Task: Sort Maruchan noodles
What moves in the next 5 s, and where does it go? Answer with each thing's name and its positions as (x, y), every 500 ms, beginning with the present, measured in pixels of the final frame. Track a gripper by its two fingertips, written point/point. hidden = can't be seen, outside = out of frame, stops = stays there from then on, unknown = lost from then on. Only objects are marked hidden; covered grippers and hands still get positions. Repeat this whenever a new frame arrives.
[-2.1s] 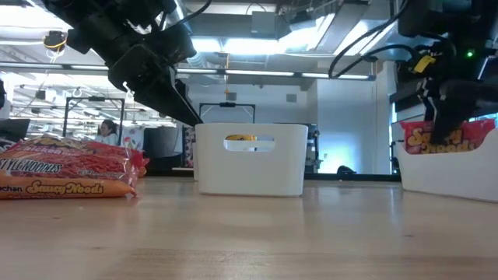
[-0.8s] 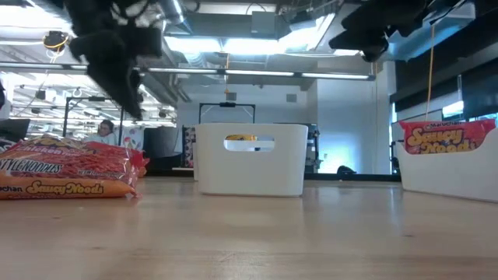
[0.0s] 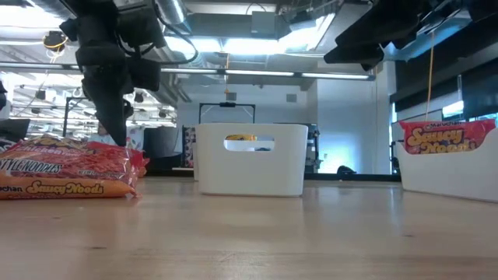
red Saucy Noods packet: (65, 168) (65, 168) (65, 168) (65, 168) (84, 147) (109, 118) (133, 89) (174, 65) (205, 55) (214, 44) (218, 41)
robot's left gripper: (123, 146)/(120, 132) (117, 148)/(110, 129) (90, 170)/(83, 139) (72, 185)/(68, 147) (62, 191)/(55, 166) (97, 169)/(88, 156) (135, 105)/(125, 94) (188, 68)/(182, 59) (211, 54)/(205, 46) (222, 44)/(220, 36) (224, 42)/(221, 34)
robot's right gripper: (336, 42)/(327, 57) (335, 42)/(327, 57) (336, 42)/(327, 57) (335, 41)/(326, 56) (336, 41)/(327, 56) (332, 34)/(324, 51) (311, 43)/(303, 72) (273, 30)/(272, 60) (244, 23)/(250, 52) (235, 36)/(241, 59) (238, 45)/(239, 52)

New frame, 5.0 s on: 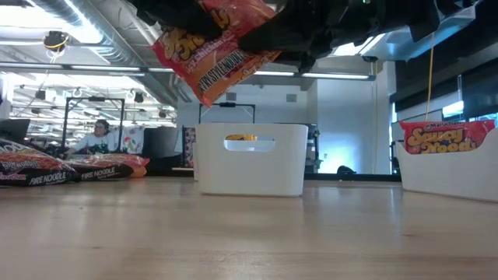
red Saucy Noods packet: (218, 41) (219, 19) (241, 13) (263, 6) (275, 2) (271, 2) (240, 1) (224, 2) (241, 11) (233, 37) (233, 47)
robot's left gripper: (224, 42)/(221, 34) (220, 16)/(217, 4) (220, 13)/outside (194, 17)/(184, 3) (211, 25)/(206, 7) (232, 15)/outside (237, 11)/outside (235, 1)/outside (233, 26)/(231, 21) (223, 74)/(223, 72) (222, 76)/(222, 75)
robot's right gripper: (238, 45)/(239, 52) (244, 27)/(245, 33) (248, 33)/(249, 38) (292, 11)/(292, 16) outside outside outside outside outside/(269, 3) outside/(299, 4) outside/(234, 2)

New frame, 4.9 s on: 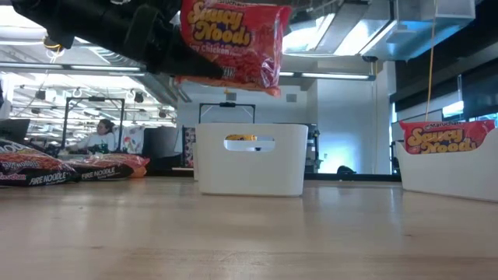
red Saucy Noods packet: (232, 45) (236, 56) (240, 66) (242, 67) (241, 68) (242, 65) (243, 62) (243, 61) (241, 62) (242, 60) (244, 57)
robot's left gripper: (223, 75)/(222, 74) (222, 86)/(222, 85) (223, 84)/(222, 83) (222, 85)/(222, 84) (223, 80)/(223, 79) (224, 80)/(223, 79) (223, 78)/(221, 78) (224, 74)/(222, 73) stops
robot's right gripper: outside (228, 8)/(234, 30) (231, 45)/(238, 57) (247, 18)/(251, 34) (239, 41)/(242, 56) (241, 38)/(244, 51) (251, 28)/(250, 46) (237, 32)/(238, 53) (245, 31)/(245, 50) (252, 21)/(254, 45) (235, 34)/(238, 54)

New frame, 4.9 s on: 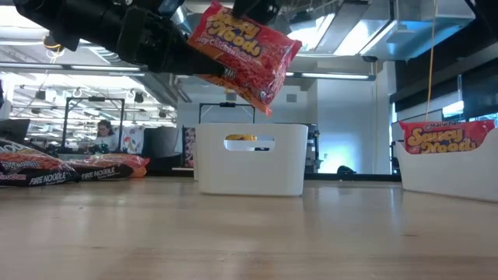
red Saucy Noods packet: (244, 58) (245, 54) (261, 45) (319, 23) (416, 41) (464, 104) (472, 138) (467, 144) (463, 150) (458, 155) (449, 155)
red Saucy Noods packet: (448, 154) (448, 154) (448, 154) (448, 154) (448, 154) (448, 154) (448, 154) (443, 155) (438, 155) (433, 156) (428, 156)
white plastic bin: (470, 165) (470, 165) (470, 165) (470, 165) (470, 165) (470, 165) (470, 165) (467, 165) (463, 165) (460, 165) (453, 165)
robot's left gripper: (225, 71)/(223, 70) (225, 68)/(224, 68) (223, 73)/(221, 72) (214, 84)/(210, 84) stops
robot's right gripper: (235, 21)/(239, 43) (236, 56)/(237, 71) (246, 59)/(246, 65) (324, 21)/(321, 28) (415, 51)/(410, 55) (483, 107)/(473, 109) (496, 142)/(484, 142) (484, 166)/(471, 163) (478, 163)/(459, 157) (459, 141)/(441, 134) (438, 141)/(422, 133)

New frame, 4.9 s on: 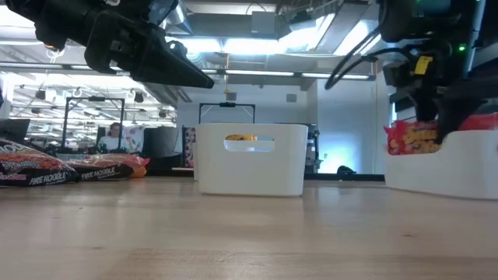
red Saucy Noods packet: (111, 165) (111, 165) (111, 165) (111, 165) (111, 165) (111, 165) (115, 166) (115, 166) (116, 166) (124, 150) (137, 125)
robot's left gripper: (213, 85)/(207, 85) (213, 84)/(207, 84) (218, 73)/(218, 72) (181, 82)/(189, 85) (146, 104)/(154, 107) (127, 137)/(134, 140) (125, 159)/(130, 161) (126, 167)/(131, 164) (130, 167)/(131, 167) (145, 150)/(145, 150) (157, 110)/(157, 110)
robot's right gripper: (440, 141)/(424, 133) (445, 127)/(430, 122) (352, 86)/(347, 86) (304, 102)/(300, 101) (300, 92)/(294, 92) (301, 92)/(294, 90) (301, 92)/(293, 89) (301, 95)/(293, 94) stops

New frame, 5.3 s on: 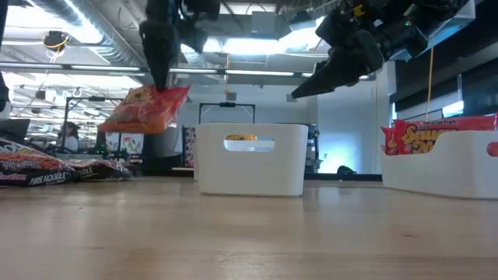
red Saucy Noods packet: (146, 110) (153, 95) (176, 81) (197, 76) (207, 72) (211, 70) (248, 57) (294, 43) (297, 44) (286, 30) (276, 22)
robot's left gripper: (161, 92)/(161, 92) (162, 72)/(162, 72) (192, 51)/(192, 51) (206, 47)/(206, 47) (216, 42)/(216, 42) (221, 39)/(221, 39) (201, 27)/(198, 25) (190, 39)/(189, 37) (195, 67)/(197, 66) (233, 58)/(230, 47) (249, 48)/(245, 31)
robot's right gripper: (299, 90)/(294, 95) (290, 79)/(280, 96) (243, 67)/(247, 94) (217, 54)/(226, 83) (204, 45)/(215, 72) (208, 63)/(213, 71) (232, 53)/(236, 59) (291, 35)/(293, 43) (295, 36)/(295, 44) (283, 19)/(282, 30) (276, 7)/(274, 17)

